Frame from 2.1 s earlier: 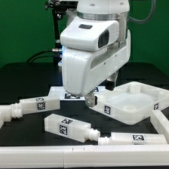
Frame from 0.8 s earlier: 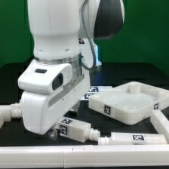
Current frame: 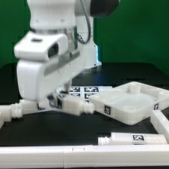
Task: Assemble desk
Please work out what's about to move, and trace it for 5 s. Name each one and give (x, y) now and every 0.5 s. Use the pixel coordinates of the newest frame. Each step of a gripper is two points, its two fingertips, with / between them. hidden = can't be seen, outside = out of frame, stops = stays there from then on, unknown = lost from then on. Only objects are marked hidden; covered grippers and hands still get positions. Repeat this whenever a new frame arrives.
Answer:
white desk leg: (69, 104) (56, 98) (43, 91) (30, 86) (21, 86) (16, 86) (15, 90) (10, 93) stops
gripper: (55, 103)/(61, 98) (49, 91)/(56, 87) (25, 87)/(34, 83) (20, 87)/(29, 83) (13, 87)/(23, 84) (11, 89)/(21, 87) (9, 90)/(19, 88) (4, 91)/(14, 89) (6, 95)/(16, 93) (7, 86)/(30, 80) (14, 84)/(38, 78)

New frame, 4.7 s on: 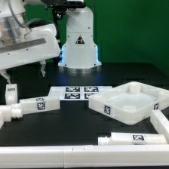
gripper: (14, 83)/(38, 77) (15, 84)/(39, 78) (45, 91)/(71, 83) (47, 90)/(74, 83) (98, 104)/(121, 94) (97, 105)/(119, 94) (128, 114)/(148, 101) (118, 131)/(137, 117) (116, 136)/(134, 122) (115, 141)/(133, 128) (115, 144)/(133, 130)

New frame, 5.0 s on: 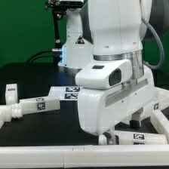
white desk leg: (134, 140) (137, 139) (123, 122) (114, 112) (107, 101) (94, 89) (81, 83) (76, 86) (80, 89) (81, 91) (78, 89)
gripper: (115, 144)/(133, 130) (119, 140)/(129, 133) (104, 114)/(113, 110) (100, 108)/(110, 105) (89, 88)/(100, 86) (86, 85)/(97, 83) (75, 77)/(86, 76) (68, 79)/(79, 79) (66, 82)/(77, 82) (78, 85)/(88, 85) (76, 84)/(87, 84)

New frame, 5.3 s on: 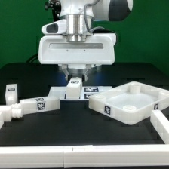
white desk leg: (74, 88) (82, 89) (76, 90) (69, 89) (68, 97) (69, 104) (70, 105) (71, 105) stops
gripper: (71, 81)/(82, 81) (76, 81)/(87, 81) (73, 83)/(84, 83) (66, 81)/(77, 79) (65, 88)/(75, 88) (67, 96)/(77, 96) (67, 98)/(80, 98) (75, 89)/(100, 86) (82, 89)/(106, 87) (106, 98)/(130, 94) (107, 102)/(128, 97)

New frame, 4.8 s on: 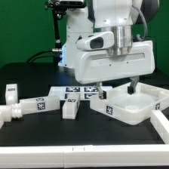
white desk top: (133, 103) (133, 103) (133, 103) (133, 103) (134, 104) (134, 82) (132, 81) (135, 83) (129, 93) (122, 108) (117, 117)
gripper: (106, 98)/(129, 94) (109, 109)/(128, 102) (104, 113)/(124, 105) (105, 115)/(118, 111) (111, 113)/(112, 113) (106, 90)/(108, 90) (104, 83)/(106, 82) (93, 88)/(96, 87) (80, 101)/(82, 101) (71, 110)/(74, 110) (56, 124)/(59, 124)

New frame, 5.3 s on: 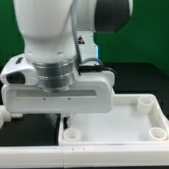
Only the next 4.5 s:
white desk top: (114, 122) (114, 129) stops
gripper: (61, 126)/(63, 126) (60, 135)/(63, 135) (51, 135)/(72, 136) (46, 112)/(77, 112) (57, 108)/(86, 108) (58, 105)/(86, 104) (60, 100)/(87, 99) (60, 101)/(87, 102) (59, 103)/(84, 104) (59, 104)/(85, 105)

